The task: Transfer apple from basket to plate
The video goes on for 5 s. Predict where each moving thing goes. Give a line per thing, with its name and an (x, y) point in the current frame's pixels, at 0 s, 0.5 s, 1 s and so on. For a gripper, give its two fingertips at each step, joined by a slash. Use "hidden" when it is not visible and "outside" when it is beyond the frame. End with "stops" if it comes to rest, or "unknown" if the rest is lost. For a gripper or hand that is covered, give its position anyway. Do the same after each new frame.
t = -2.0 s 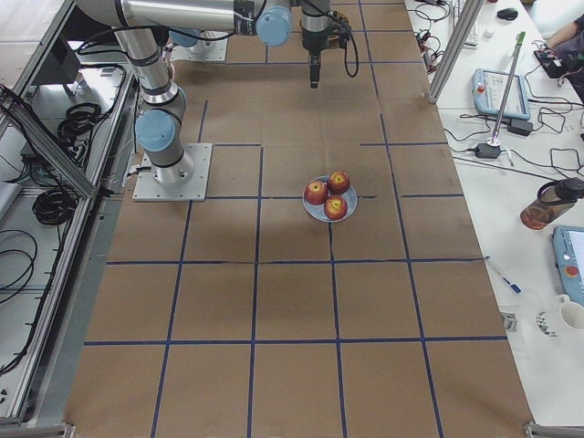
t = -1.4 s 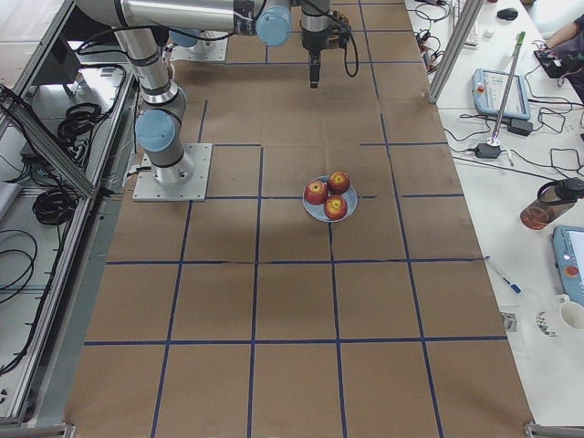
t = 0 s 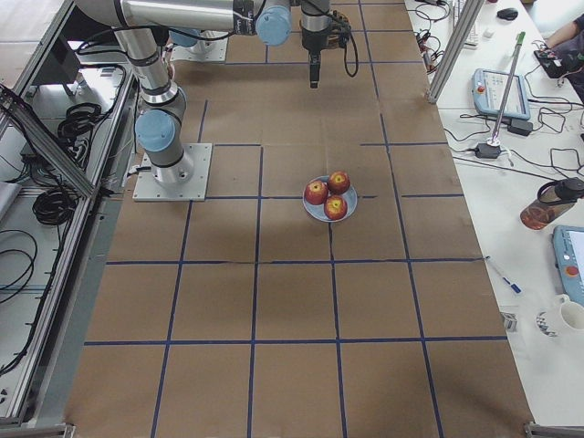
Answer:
robot's left gripper: outside outside outside/(304, 5) (328, 6)/(324, 17) (334, 13)/(328, 23) (330, 24)/(324, 33) (327, 28)/(322, 36) (327, 27)/(325, 33) (326, 39)/(325, 46) (323, 77)/(323, 85) (326, 89)/(325, 98)

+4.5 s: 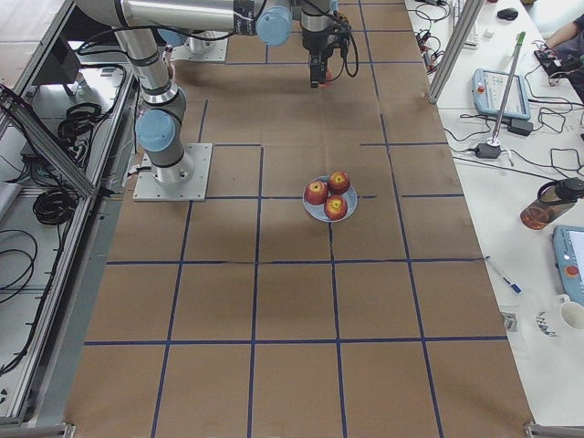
red-yellow apple: (323, 78) (324, 83) (324, 89) (325, 94) stops
robot's left gripper: (323, 75)/(323, 83) (326, 89)/(325, 98) (325, 91)/(324, 100) (327, 79)/(325, 94) (319, 40)/(318, 55) outside/(305, 8) outside outside outside stops
robot's right gripper: (314, 69)/(314, 87) (314, 69)/(314, 87) (314, 69)/(314, 87) (314, 69)/(314, 87) (315, 69)/(314, 87) (319, 63)/(318, 82) (332, 48)/(331, 64) (337, 50)/(336, 65) (336, 67)/(335, 82) (332, 81)/(331, 96) (330, 89)/(329, 103)

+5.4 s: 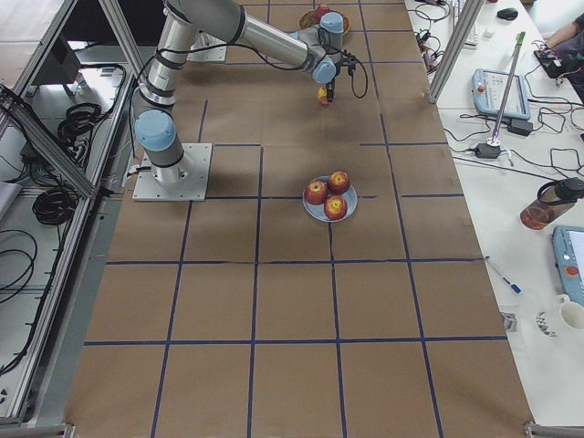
red-yellow apple: (326, 95) (333, 105) (340, 116) (344, 132) (337, 168) (335, 174) (334, 180) stops
robot's right gripper: (330, 94)/(330, 103) (335, 91)/(334, 98) (344, 94)/(344, 102) (349, 129)/(353, 139) (338, 164)/(342, 176) (336, 175)/(340, 186) (336, 178)/(339, 189) (336, 178)/(340, 192) (342, 169)/(349, 190) (347, 139)/(354, 160) (329, 90)/(331, 110)

